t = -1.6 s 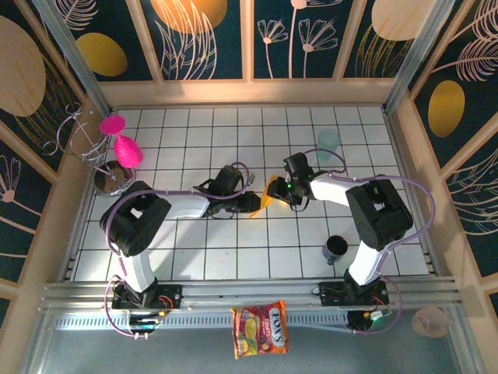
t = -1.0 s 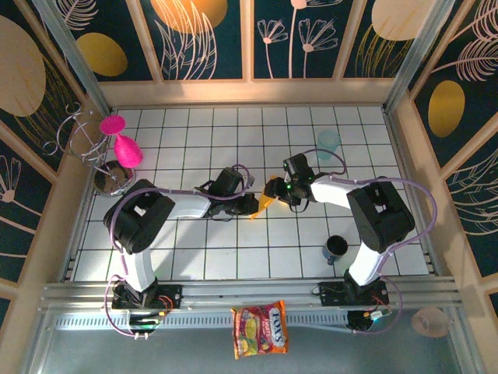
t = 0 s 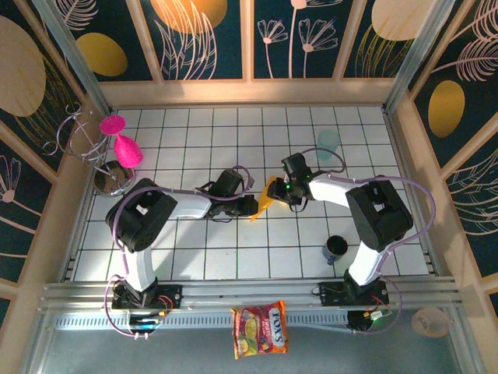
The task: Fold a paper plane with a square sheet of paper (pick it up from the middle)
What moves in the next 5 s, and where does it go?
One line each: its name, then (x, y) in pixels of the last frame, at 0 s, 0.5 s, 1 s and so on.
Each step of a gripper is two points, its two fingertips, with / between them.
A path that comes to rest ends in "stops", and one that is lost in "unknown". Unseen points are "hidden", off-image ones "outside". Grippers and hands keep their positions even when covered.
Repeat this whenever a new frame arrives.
robot's left gripper: (257, 209)/(257, 209) (257, 209)/(257, 209) (257, 209)/(257, 209) (257, 209)/(257, 209) (251, 204)/(257, 204) (261, 198)/(262, 198) (266, 203)/(266, 203) (263, 207)/(263, 207) (255, 214)/(255, 214) (238, 215)/(238, 215) (250, 207)/(250, 207)
robot's right gripper: (271, 194)/(280, 197) (264, 184)/(270, 186) (263, 193)/(267, 195) (265, 194)/(269, 196) (265, 194)/(269, 196) (267, 194)/(269, 195) (267, 194)/(269, 195) (267, 194)/(269, 194) (266, 193)/(268, 194) (263, 194)/(265, 194) (258, 195)/(260, 196)

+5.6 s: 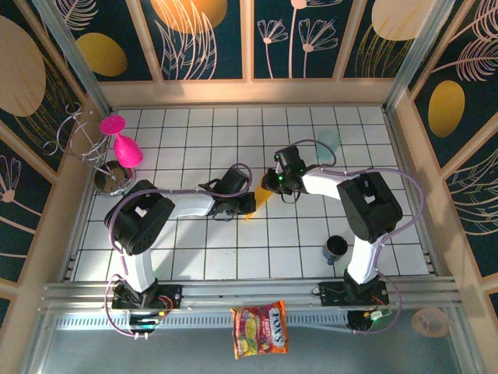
robot's left gripper: (253, 207)/(253, 207) (254, 207)/(254, 207) (254, 207)/(254, 207) (254, 207)/(255, 207) (254, 207)/(254, 207) (252, 209)/(253, 209) (253, 204)/(256, 204) (217, 191)/(233, 187) (197, 202)/(220, 197) stops
robot's right gripper: (264, 185)/(266, 185) (273, 181)/(275, 182) (277, 182)/(279, 183) (263, 181)/(264, 181) (260, 197)/(260, 197) (287, 182)/(287, 182) (296, 171)/(298, 172) (266, 181)/(278, 185) (254, 187)/(270, 192) (264, 187)/(274, 191) (268, 194)/(275, 197)

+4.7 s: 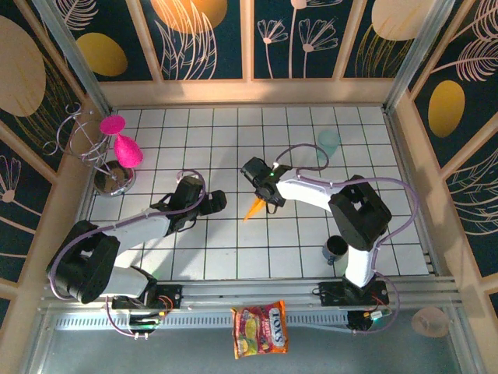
orange paper plane: (267, 195) (265, 195) (252, 189) (236, 186) (235, 199) (235, 199) (235, 199) (235, 199) (237, 198) (238, 202) (237, 205)
robot's left gripper: (197, 203)/(220, 198) (198, 201)/(221, 196) (190, 196)/(212, 187) (187, 196)/(204, 183) (210, 201)/(218, 194) (218, 205)/(224, 201) (215, 198)/(221, 193) (221, 201)/(223, 200) (220, 199)/(220, 199) (220, 204)/(220, 203) (221, 204)/(221, 204)
robot's right gripper: (267, 191)/(276, 195) (270, 196)/(275, 197) (259, 176)/(259, 176) (238, 184)/(238, 184) (242, 193)/(242, 193) (241, 192)/(241, 192) (242, 193)/(242, 193) (241, 193)/(242, 193) (253, 191)/(253, 192) (253, 194)/(257, 196) (238, 199)/(248, 200)

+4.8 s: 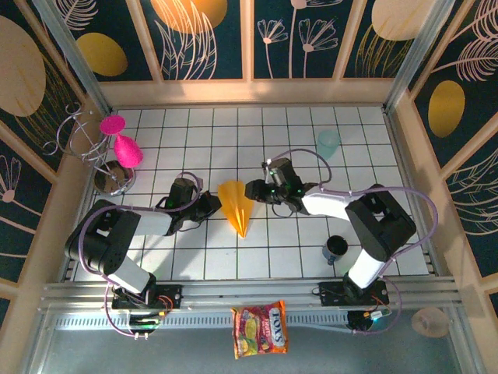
orange paper plane: (237, 205) (237, 205) (237, 206) (237, 206) (238, 206) (239, 206) (242, 203) (259, 161) (265, 153) stops
robot's left gripper: (221, 204)/(221, 204) (221, 204)/(221, 204) (222, 203)/(222, 203) (222, 202)/(222, 202) (222, 202)/(222, 202) (211, 200)/(219, 194) (190, 202)/(208, 190) (183, 201)/(204, 188) (183, 202)/(204, 190) stops
robot's right gripper: (245, 191)/(253, 192) (231, 208)/(244, 208) (226, 212)/(240, 210) (231, 212)/(243, 210) (233, 215)/(243, 213) (238, 212)/(243, 212) (243, 211)/(245, 211) (260, 170)/(261, 170) (263, 159)/(265, 159) (264, 163)/(271, 163) (262, 160)/(272, 160)

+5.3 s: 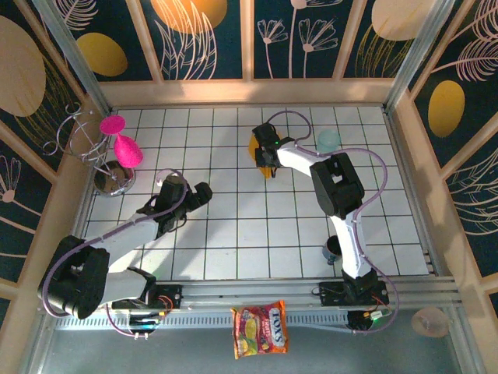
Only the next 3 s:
robot's left gripper: (184, 202)/(206, 190) (168, 176)/(192, 164) (131, 182)/(160, 171) (126, 187)/(154, 178) (130, 173)/(157, 167) (132, 170)/(159, 165) (133, 170)/(161, 166)
robot's right gripper: (262, 159)/(271, 159) (271, 128)/(288, 129) (347, 156)/(374, 170) (354, 172)/(380, 185) (347, 167)/(373, 175) (342, 167)/(368, 173) (341, 167)/(367, 173)

